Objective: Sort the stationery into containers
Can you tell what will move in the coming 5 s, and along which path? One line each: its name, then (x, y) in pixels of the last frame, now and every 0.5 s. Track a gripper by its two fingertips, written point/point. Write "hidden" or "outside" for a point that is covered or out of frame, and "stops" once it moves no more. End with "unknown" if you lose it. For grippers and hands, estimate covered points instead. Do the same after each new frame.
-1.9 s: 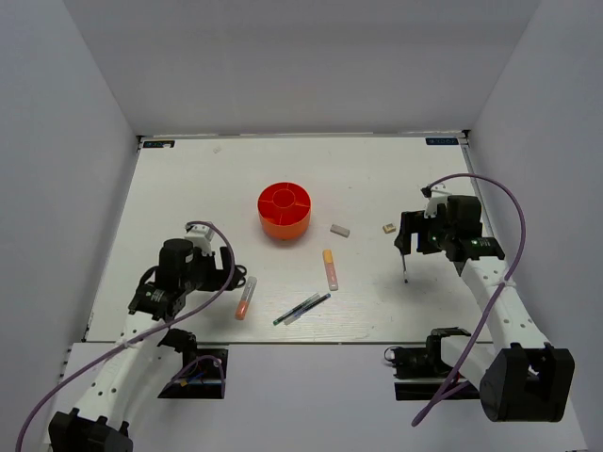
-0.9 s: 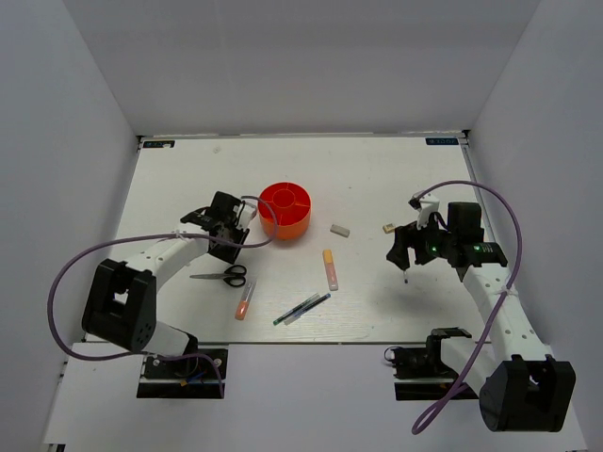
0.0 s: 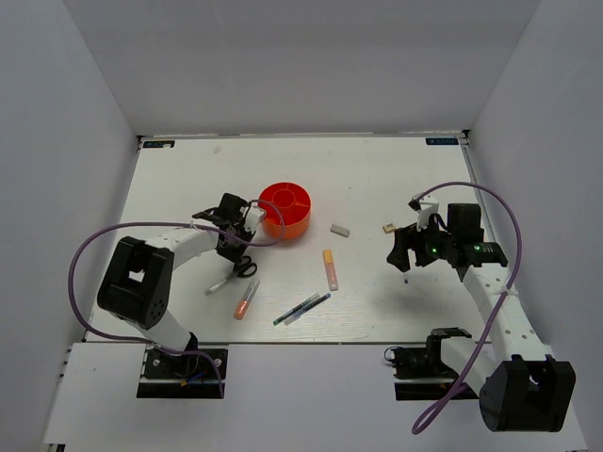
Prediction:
black-handled scissors: (235, 275) (240, 240) (259, 184) (264, 165) (267, 164) (277, 173) (282, 180) stops
orange highlighter with grey body: (247, 299) (247, 299) (247, 299) (247, 299) (247, 299) (247, 299) (247, 299) (247, 299) (247, 299) (248, 299) (256, 276)
robot's left gripper: (239, 260)/(239, 260) (234, 240)/(234, 240) (253, 163)/(253, 163) (255, 148)/(255, 148) (259, 151)/(259, 151) (267, 163)/(268, 163) (264, 176)/(271, 176) (261, 190)/(270, 190) (247, 289)/(258, 294) (242, 292)/(254, 296) (251, 285)/(255, 287)
robot's right gripper: (388, 258)/(410, 247) (388, 258)/(410, 247) (388, 258)/(410, 247) (387, 259)/(409, 249) (387, 260)/(408, 250) (387, 260)/(408, 250) (386, 260)/(408, 250) (397, 255)/(397, 255) (388, 261)/(399, 255) stops

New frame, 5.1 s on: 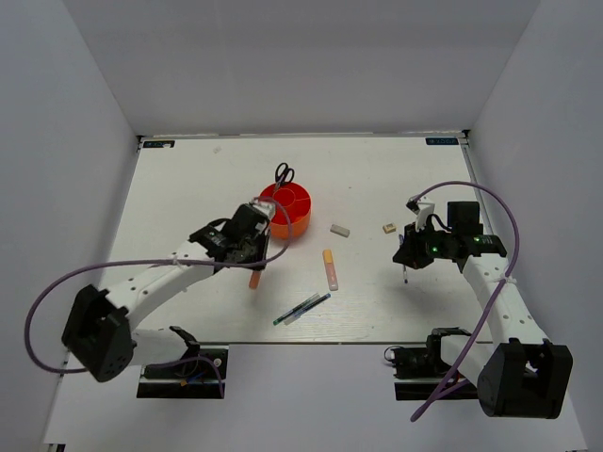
orange highlighter with grey body: (258, 269) hidden hidden hidden (269, 215) stops
pink highlighter with yellow cap: (331, 269) (331, 269) (331, 269) (331, 269) (331, 269) (331, 269) (331, 269) (332, 270) (342, 274) (312, 236) (275, 214)
robot's left gripper: (258, 262)/(263, 263) (269, 185)/(275, 186) (268, 183)/(274, 183) (263, 197)/(271, 196) (264, 195)/(264, 195) (222, 256)/(250, 259) (187, 284)/(218, 284) (185, 285)/(216, 284) stops
robot's right gripper: (394, 258)/(394, 258) (394, 254)/(395, 254) (390, 256)/(397, 252) (384, 260)/(401, 249) (392, 255)/(392, 255) (345, 262)/(353, 256) (322, 257)/(338, 248) (324, 256)/(334, 251) (333, 262)/(338, 260) (294, 218)/(298, 213) (252, 203)/(253, 197)

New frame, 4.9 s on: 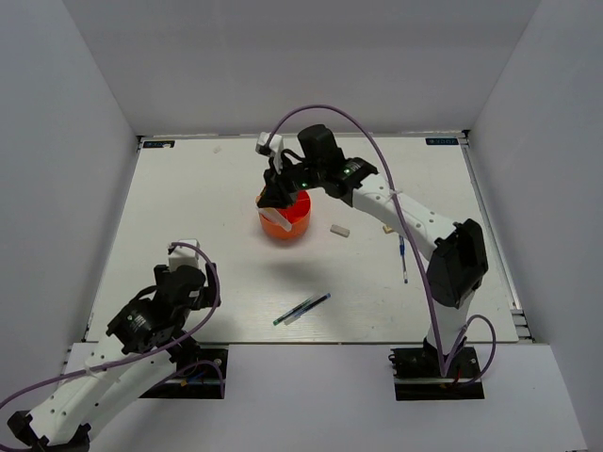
robot's left gripper: (183, 286)/(214, 285) (178, 289)/(210, 286) (178, 291)/(210, 288) (178, 291)/(209, 289) (178, 292)/(210, 289) (217, 288)/(217, 288) (282, 284)/(283, 285) (301, 293)/(307, 298) (312, 295)/(317, 301) (310, 293)/(319, 302) (309, 289)/(319, 298)
robot's right gripper: (258, 203)/(259, 198) (255, 202)/(253, 197) (263, 196)/(260, 191) (268, 201)/(265, 196) (272, 209)/(266, 198) (289, 191)/(289, 191) (362, 238)/(362, 238) (376, 250)/(379, 247) stops

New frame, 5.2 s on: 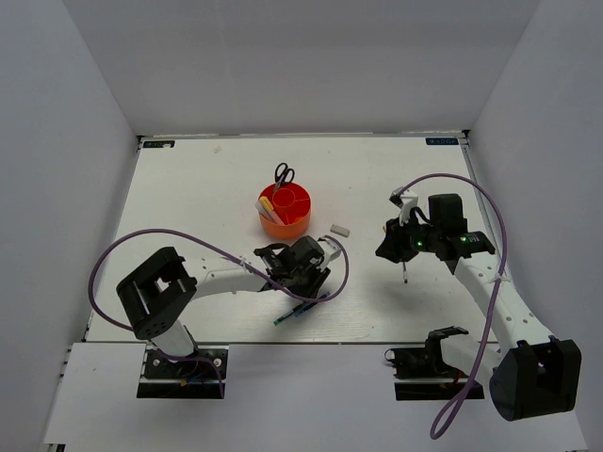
green pen: (296, 309) (296, 309) (296, 309) (292, 296) (286, 270) (287, 219) (286, 179) (286, 177) (289, 188) (292, 197) (293, 199)
robot's left gripper: (307, 289)/(316, 296) (306, 292)/(313, 298) (307, 292)/(311, 296) (306, 289)/(308, 292) (295, 263)/(298, 265) (296, 174)/(300, 176) (286, 153)/(289, 153) (284, 152)/(287, 153) (290, 173)/(294, 175) (287, 169)/(293, 171) (312, 265)/(322, 278)

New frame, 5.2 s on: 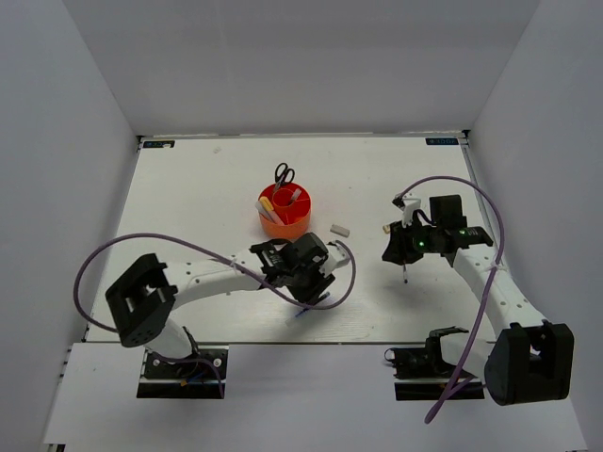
blue pen with clear cap: (308, 309) (308, 308) (306, 301) (290, 244) (276, 184) (281, 179) (289, 191) (292, 199) stops
robot's left gripper: (308, 290)/(315, 300) (311, 300)/(319, 312) (317, 299)/(317, 300) (300, 222)/(300, 222) (273, 166)/(273, 166) (280, 168)/(280, 168) (280, 172)/(295, 176) (274, 172)/(282, 174) (227, 281)/(252, 288) (222, 283)/(249, 289) (221, 282)/(248, 288)
robot's right gripper: (383, 256)/(387, 254) (385, 256)/(390, 254) (385, 256)/(390, 254) (387, 255)/(387, 255) (385, 255)/(385, 255) (384, 256)/(384, 256) (377, 261)/(389, 255) (373, 253)/(378, 247) (350, 234)/(358, 217) (339, 237)/(346, 222) (343, 232)/(344, 228)

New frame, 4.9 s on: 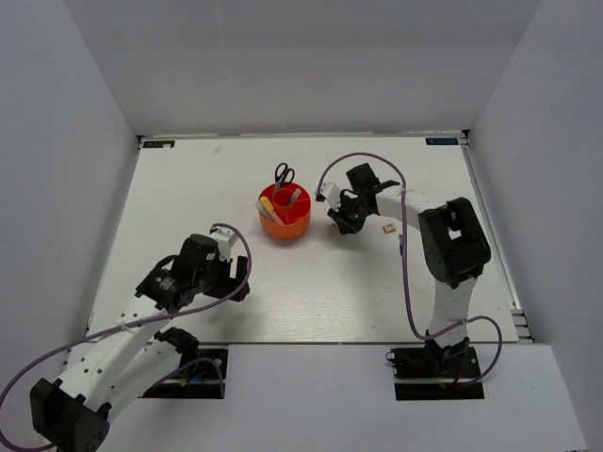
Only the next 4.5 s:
grey eraser: (341, 229) (339, 205) hidden hidden hidden hidden hidden hidden hidden hidden
robot's right gripper: (342, 231)/(344, 228) (344, 212)/(345, 209) (323, 184)/(323, 180) (318, 185)/(317, 181) (309, 190)/(308, 186) (305, 189)/(305, 185) (304, 189)/(304, 185) (305, 191)/(304, 185) (306, 193)/(304, 181) (310, 193)/(309, 180)

